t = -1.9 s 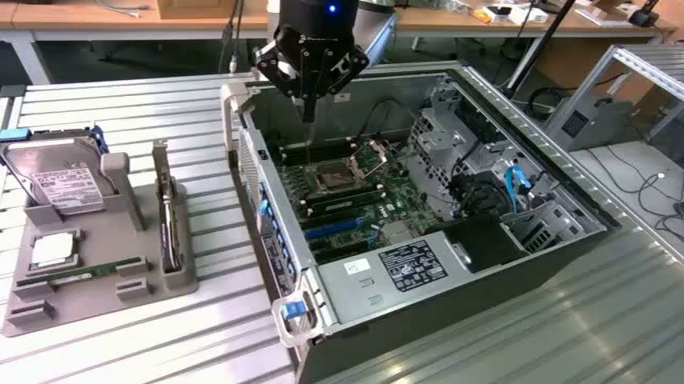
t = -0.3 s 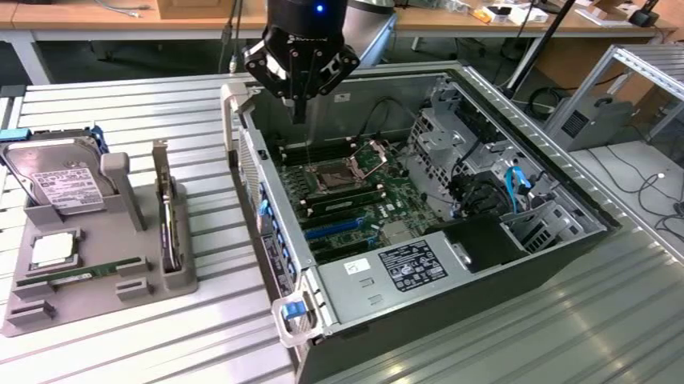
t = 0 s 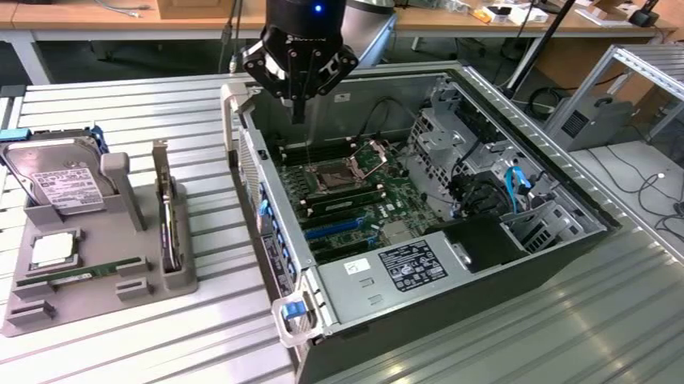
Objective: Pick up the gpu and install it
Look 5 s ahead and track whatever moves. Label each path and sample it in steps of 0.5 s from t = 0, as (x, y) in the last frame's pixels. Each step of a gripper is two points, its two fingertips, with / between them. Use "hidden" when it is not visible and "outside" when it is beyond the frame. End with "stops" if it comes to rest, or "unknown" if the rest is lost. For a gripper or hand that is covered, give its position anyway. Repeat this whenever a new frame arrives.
black two-finger robot gripper: (295, 123)/(301, 123) (291, 124)/(297, 123) (286, 125)/(293, 123) (282, 125)/(289, 125) (279, 125)/(286, 125) (275, 125)/(282, 125) (271, 126)/(279, 126) (266, 126)/(274, 126) (261, 127)/(269, 127) (256, 127)/(264, 127) (251, 128)/(259, 128)

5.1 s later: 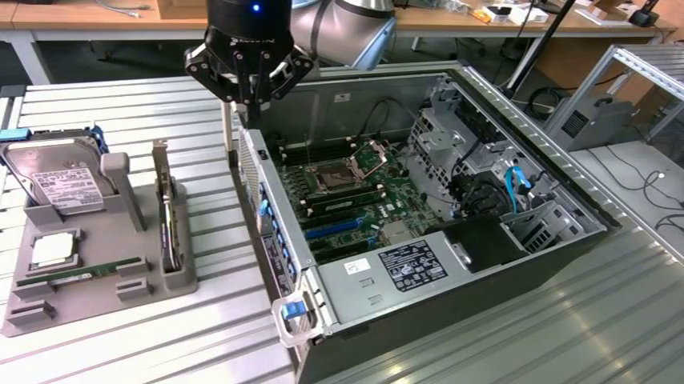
black two-finger robot gripper: (250, 128)/(258, 128) (246, 129)/(254, 129) (243, 129)/(250, 129) (239, 130)/(247, 130) (236, 130)/(243, 130) (233, 131)/(240, 130) (228, 132)/(236, 131) (224, 133)/(232, 131) (219, 133)/(227, 132) (214, 134)/(222, 133) (208, 134)/(217, 133)

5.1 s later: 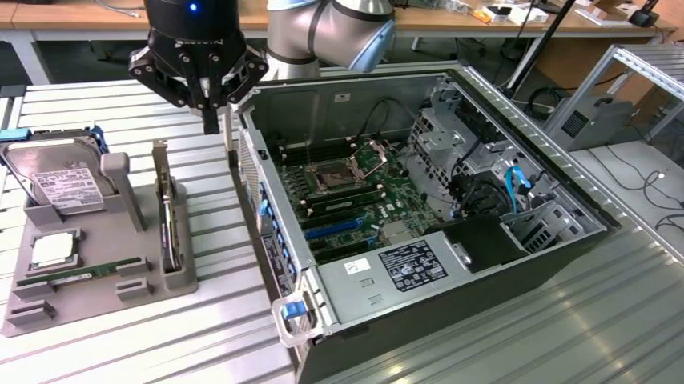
black two-finger robot gripper: (207, 134)/(216, 133) (202, 134)/(211, 134) (196, 135)/(205, 135) (190, 135)/(199, 135) (182, 137)/(190, 136) (173, 138)/(182, 138) (165, 139)/(174, 139) (157, 141)/(165, 140) (152, 141)/(166, 140) (148, 142)/(169, 140) (145, 142)/(172, 140)

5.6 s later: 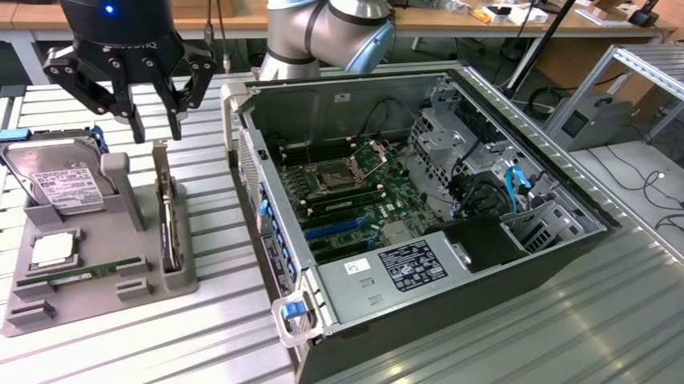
black two-finger robot gripper: (140, 143)/(176, 140) (139, 146)/(176, 143) (139, 148)/(175, 145) (140, 149)/(175, 146) (140, 151)/(176, 147) (141, 152)/(176, 148) stops

